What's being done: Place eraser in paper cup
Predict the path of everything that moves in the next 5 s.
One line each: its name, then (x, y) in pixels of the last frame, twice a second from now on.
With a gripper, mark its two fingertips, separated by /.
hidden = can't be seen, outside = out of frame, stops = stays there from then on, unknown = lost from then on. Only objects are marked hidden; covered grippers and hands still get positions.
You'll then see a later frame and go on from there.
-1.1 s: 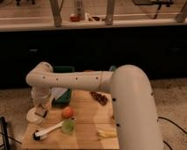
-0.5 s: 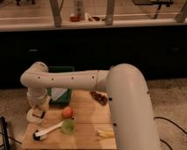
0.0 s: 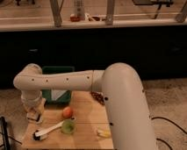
black and tan eraser: (34, 116) (30, 117) (28, 116) (27, 116) (27, 118) (24, 113) (15, 136) (16, 144) (15, 145) (13, 146) (13, 146)
white paper cup: (35, 116) (35, 116) (36, 116) (36, 116) (36, 116) (36, 116) (40, 115) (39, 116) (40, 115) (41, 115) (39, 116)
robot's right gripper: (32, 115)/(31, 115) (28, 116)/(27, 116) (28, 116)/(23, 115) (36, 117)/(16, 114) (38, 117)/(14, 114) (39, 116)/(15, 113) (42, 115)/(19, 110) (44, 114)/(20, 109) stops

